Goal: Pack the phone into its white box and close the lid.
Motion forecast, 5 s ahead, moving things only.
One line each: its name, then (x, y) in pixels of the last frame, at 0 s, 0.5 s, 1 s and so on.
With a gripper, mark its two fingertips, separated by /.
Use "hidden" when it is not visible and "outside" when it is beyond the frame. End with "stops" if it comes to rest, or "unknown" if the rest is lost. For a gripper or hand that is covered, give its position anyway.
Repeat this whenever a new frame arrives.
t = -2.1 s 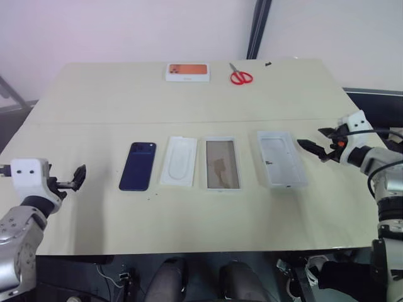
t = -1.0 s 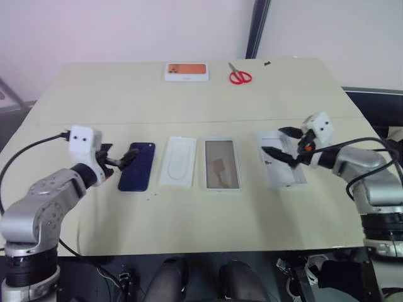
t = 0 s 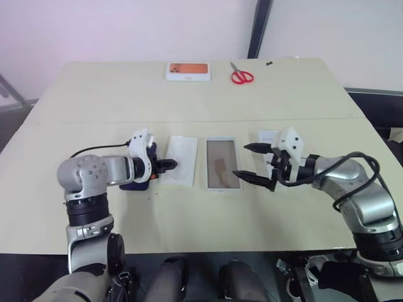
white insert tray: (179, 161) (177, 148) (190, 145) (218, 154) (223, 161) stops
left gripper: (178, 163)/(170, 165) (167, 151)/(165, 153) (179, 148)/(178, 150) (208, 156)/(206, 158) (199, 147)/(189, 147) (176, 140)/(158, 134) (164, 177)/(147, 162) (145, 166)/(123, 159) (136, 162)/(120, 165) (145, 163)/(131, 166) (144, 159)/(134, 164)
right gripper: (232, 172)/(244, 147) (233, 174)/(244, 149) (236, 173)/(247, 148) (240, 170)/(252, 146) (237, 161)/(245, 146) (229, 150)/(231, 146) (215, 151)/(216, 147) (185, 150)/(187, 147) (159, 173)/(160, 168) (152, 173)/(153, 168) (153, 173)/(153, 169)

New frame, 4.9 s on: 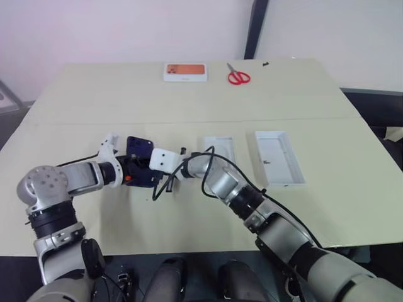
dark blue phone: (141, 162) (130, 162) (130, 155) (132, 160) (154, 151) (182, 141) (207, 151) (219, 160) (221, 162) (222, 162) (225, 162)
left gripper: (143, 160)/(135, 165) (148, 155)/(130, 160) (133, 155)/(128, 159) (133, 157)/(130, 160) (155, 151)/(152, 154) (181, 143)/(178, 146) (205, 152)/(203, 155) (220, 160)/(213, 162) (227, 160)/(210, 161) (202, 144)/(184, 144) (179, 138)/(163, 135)
right gripper: (152, 173)/(153, 169) (154, 174)/(154, 170) (157, 174)/(157, 170) (162, 173)/(162, 169) (184, 160)/(185, 156) (212, 143)/(213, 140) (235, 149)/(237, 146) (245, 154)/(246, 151) (244, 154)/(246, 151) (244, 152)/(246, 150) (239, 150)/(240, 147)

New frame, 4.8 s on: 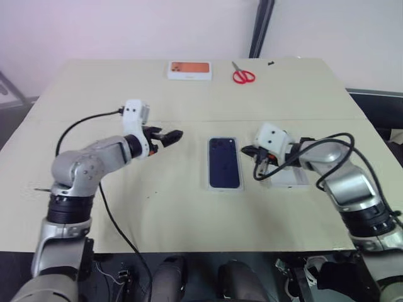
dark blue phone: (224, 162) (226, 162) (225, 162) (228, 166) (238, 175) (242, 179) (242, 180) (241, 179) (239, 179) stops
white box base: (224, 164) (224, 164) (224, 164) (228, 167) (238, 176) (242, 181) (242, 181) (241, 180) (239, 180) stops
white box lid with blue phone picture: (283, 159) (283, 159) (283, 159) (284, 160) (285, 160) (285, 160) (285, 160) (285, 160) (282, 154) (279, 147) (226, 153)
left gripper: (183, 132)/(162, 129) (174, 146)/(166, 143) (189, 162)/(186, 158) (211, 174)/(209, 171) (220, 182)/(219, 178) (225, 188)/(223, 184) (219, 176)/(217, 172) (206, 145)/(203, 140) (199, 164)/(197, 159) (192, 183)/(191, 177) (178, 169)/(176, 164)
right gripper: (241, 150)/(242, 148) (236, 149)/(236, 146) (238, 160)/(238, 156) (246, 177)/(246, 173) (257, 187)/(257, 182) (262, 189)/(262, 184) (262, 179)/(267, 169) (259, 165)/(272, 150) (260, 158)/(269, 148) (261, 151)/(266, 146) (219, 156)/(222, 155)

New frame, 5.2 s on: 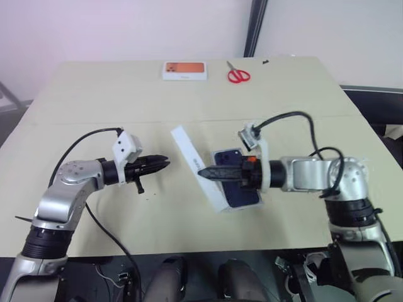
white box lid with blue phone picture: (201, 169) (207, 174) (226, 177) (228, 177) (230, 177) (240, 176) (244, 176) (245, 176) stops
left gripper: (170, 162)/(168, 158) (193, 169)/(191, 164) (227, 171)/(225, 165) (213, 176)/(211, 171) (207, 179)/(205, 174) (218, 179)/(216, 173) (224, 181)/(223, 176) (225, 182)/(223, 176) (224, 178)/(223, 173) (222, 172)/(220, 167) (231, 173)/(229, 168)
right gripper: (198, 173)/(200, 171) (200, 159)/(205, 161) (246, 155)/(263, 137) (247, 161)/(256, 152) (247, 169)/(249, 165) (256, 169)/(257, 166) (262, 171)/(263, 169) (263, 173)/(264, 170) (269, 171)/(270, 168) (278, 167)/(280, 164) (269, 191)/(271, 188)

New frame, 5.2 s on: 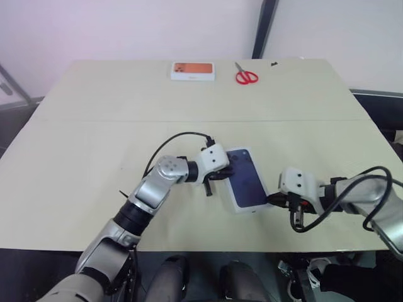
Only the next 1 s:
left gripper: (234, 174)/(232, 168) (202, 181)/(200, 176) (153, 165)/(149, 162)
right gripper: (265, 200)/(267, 197) (266, 164)/(268, 161) (265, 136)/(266, 133)

